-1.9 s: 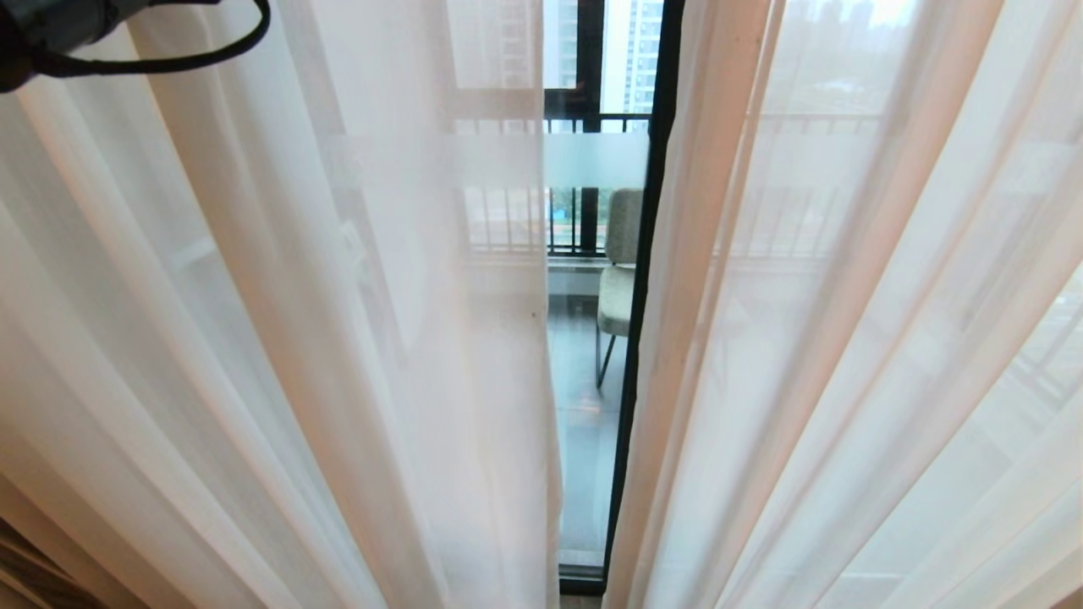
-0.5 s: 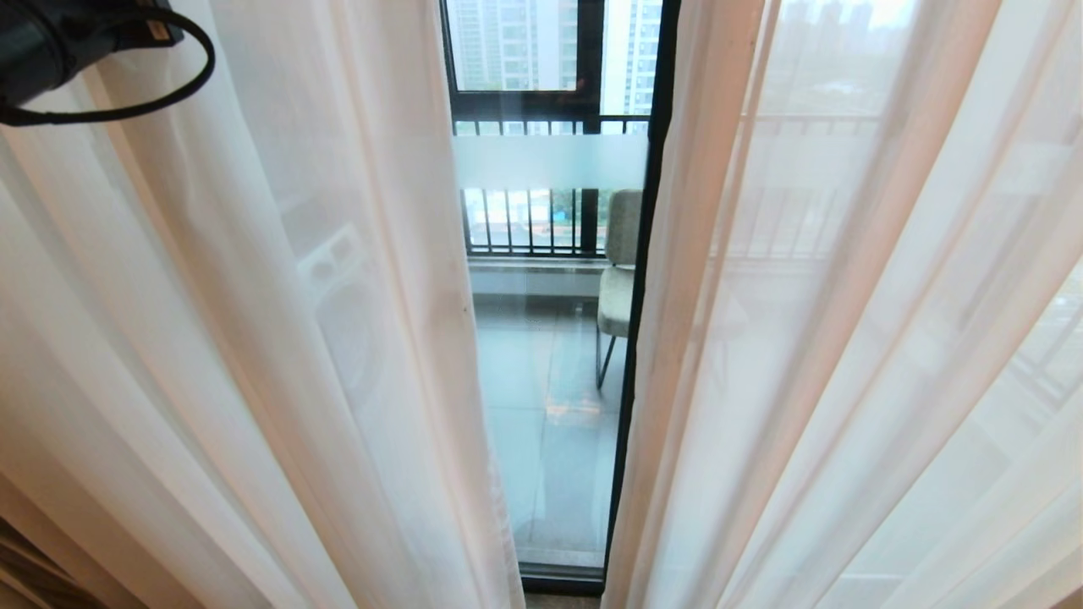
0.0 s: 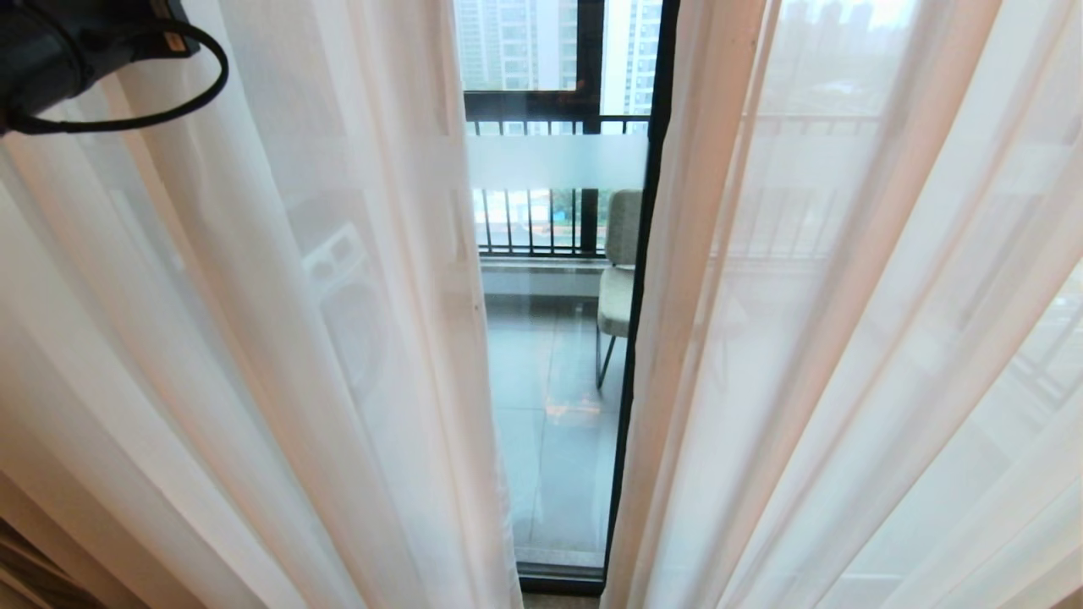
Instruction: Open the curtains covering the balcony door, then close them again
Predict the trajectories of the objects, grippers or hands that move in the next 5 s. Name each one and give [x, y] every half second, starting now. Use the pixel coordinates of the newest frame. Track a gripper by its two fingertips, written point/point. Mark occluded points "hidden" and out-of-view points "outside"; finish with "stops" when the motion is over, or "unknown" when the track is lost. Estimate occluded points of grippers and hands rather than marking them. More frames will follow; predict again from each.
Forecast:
sheer white curtain: [259, 301] [288, 298] [296, 294] [301, 293] [306, 291] [303, 287] [294, 285] [284, 284] [274, 284] [226, 292] [163, 320]
sheer white curtain: [863, 308] [879, 314] [921, 330] [949, 370] [978, 409] [993, 454] [1003, 484] [1009, 504] stops
left gripper: [237, 5]/[223, 0] [247, 15]/[234, 4] [250, 17]/[237, 5] [250, 17]/[237, 5] [250, 17]/[237, 5] [250, 17]/[237, 5] [249, 17]/[236, 5] [231, 17]/[217, 5] [176, 15]/[162, 3] [82, 14]/[69, 3] outside

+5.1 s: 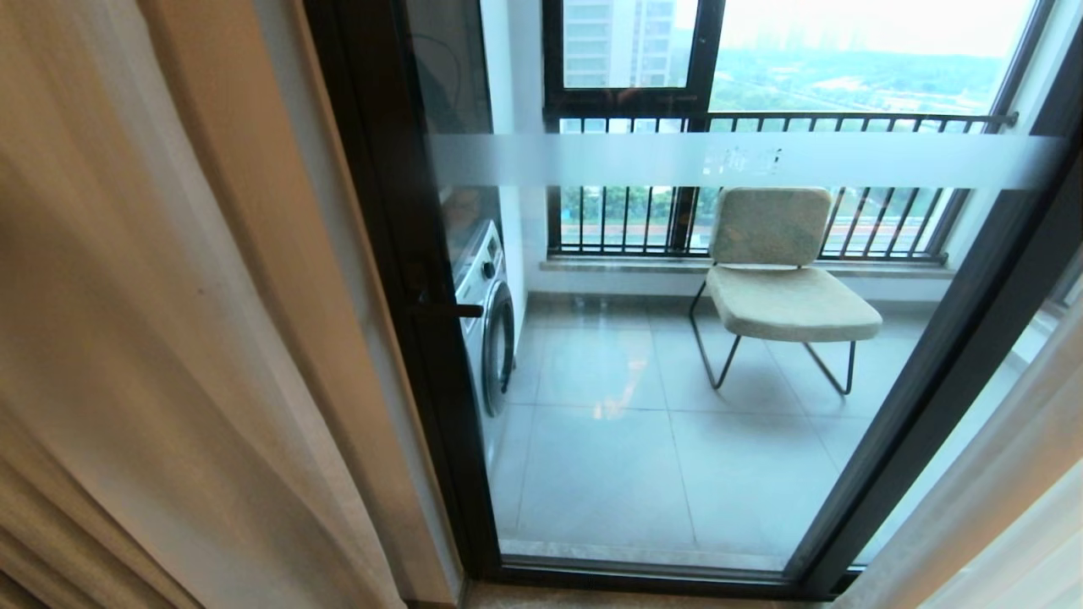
sheer white curtain: [144, 330] [114, 393] [118, 364] [135, 339] [122, 355] [136, 360] [142, 359] [144, 354] stops

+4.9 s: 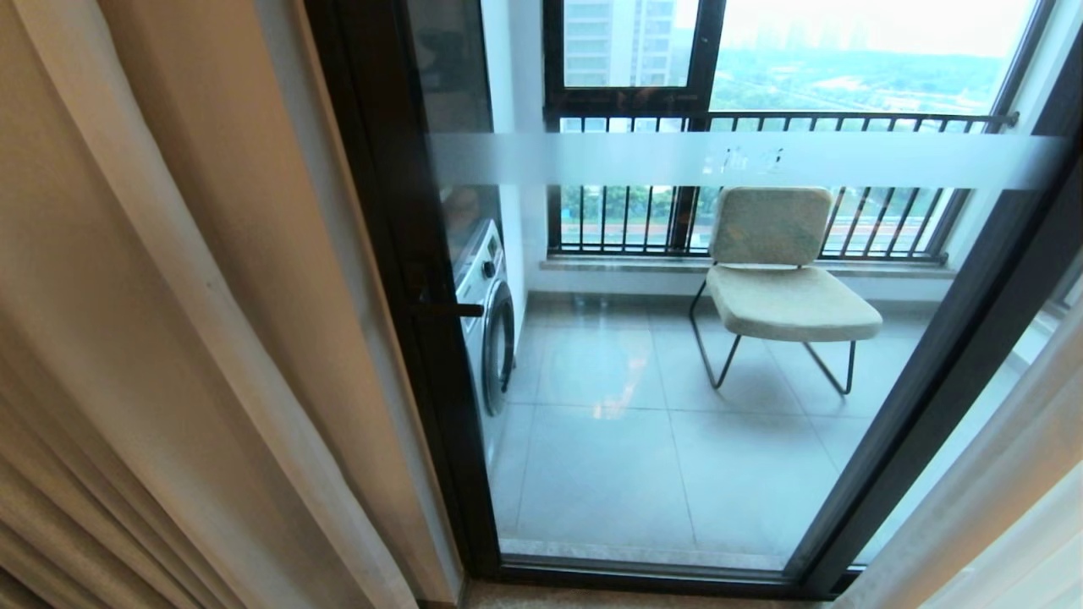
left gripper: outside [92, 283]/[85, 269] [104, 428]/[96, 415] [111, 572]/[104, 561] outside outside outside outside outside outside outside

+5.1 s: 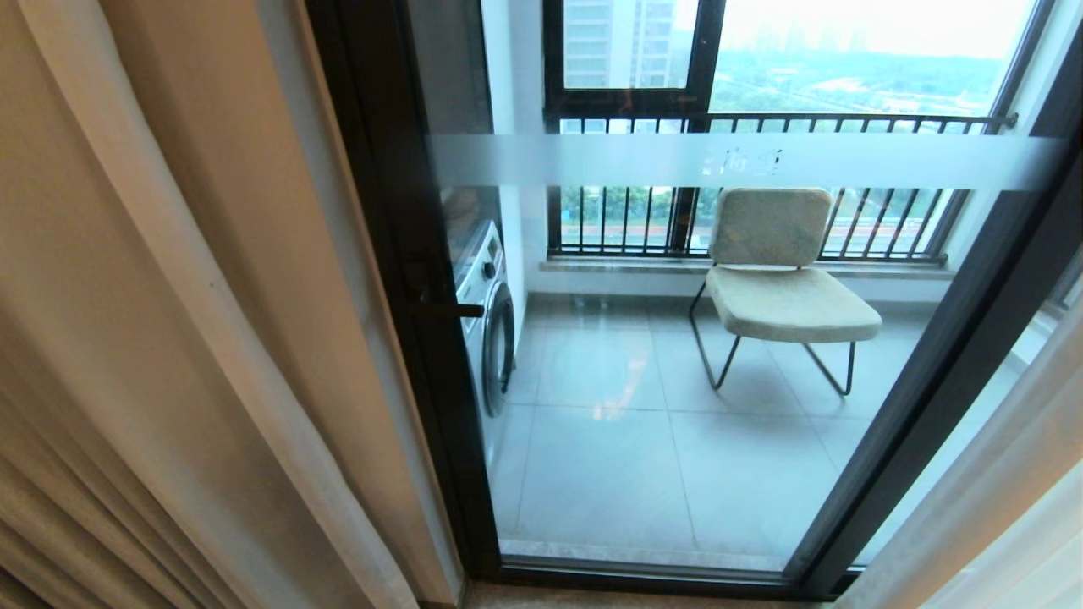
sheer white curtain: [144, 350] [144, 350] [141, 353] [130, 368] [113, 401] [102, 438] [94, 460] [90, 470] stops
sheer white curtain: [1009, 504] [1009, 504] [1007, 499] [999, 476] [982, 429] [960, 377] [939, 349] [926, 338] stops

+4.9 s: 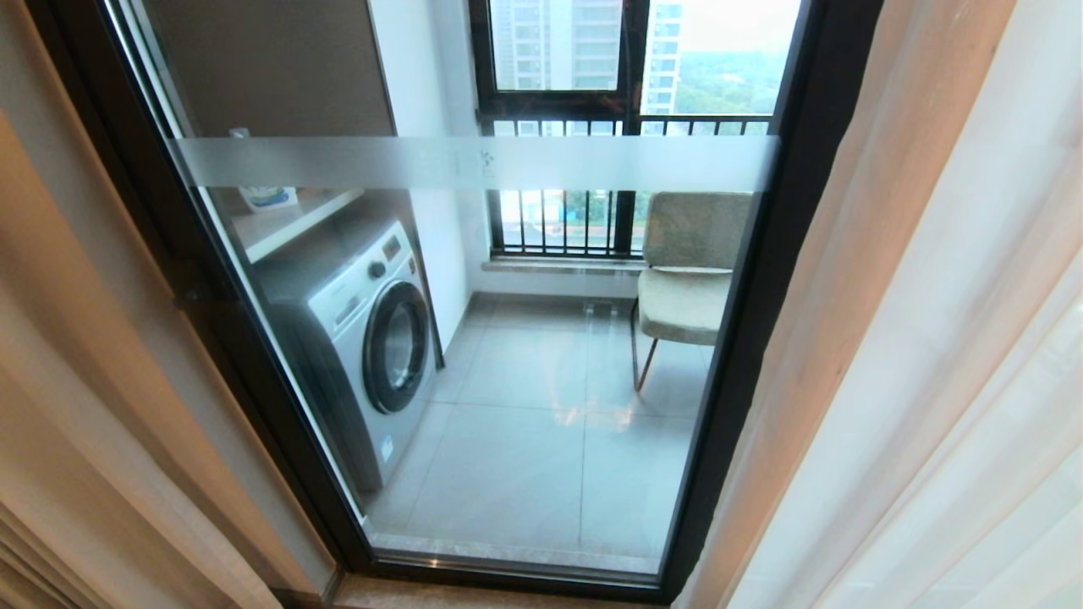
right gripper: outside outside outside outside [998, 172]/[1069, 153] [896, 155]/[977, 134] [850, 124]/[932, 108] [818, 119]/[899, 107] [826, 114]/[874, 106] [853, 113]/[863, 106] [903, 108]/[913, 101]

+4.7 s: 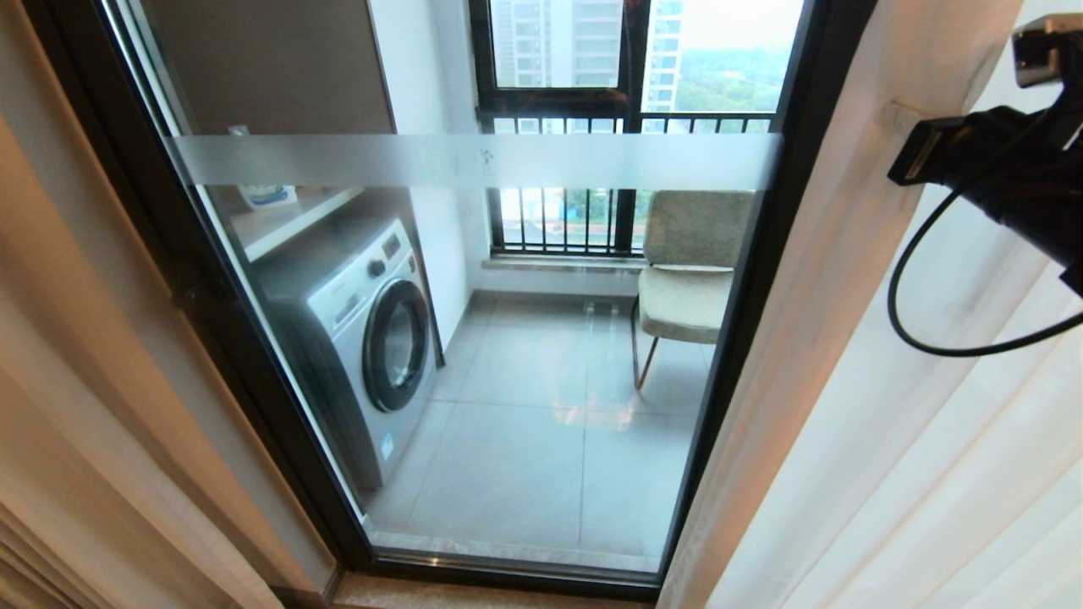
sheer white curtain: [90, 470] [90, 470] [90, 470] [90, 470] [90, 470] [90, 470] [90, 470] [88, 475] [82, 488] [74, 506] [66, 523]
sheer white curtain: [919, 338] [936, 350] [954, 361] [962, 365] [960, 370] [960, 372] [965, 370] [963, 370] [958, 373] [957, 379] [970, 398]
right gripper: [873, 112]/[883, 105] [930, 105]/[940, 98] [986, 98]/[996, 91] [1012, 91]/[1022, 85] [1016, 95]/[1026, 88] [1022, 103]/[1032, 96] [1026, 105]/[1036, 98] [1030, 105]/[1040, 98] [1029, 108]/[1039, 101] [1024, 112]/[1034, 105] outside

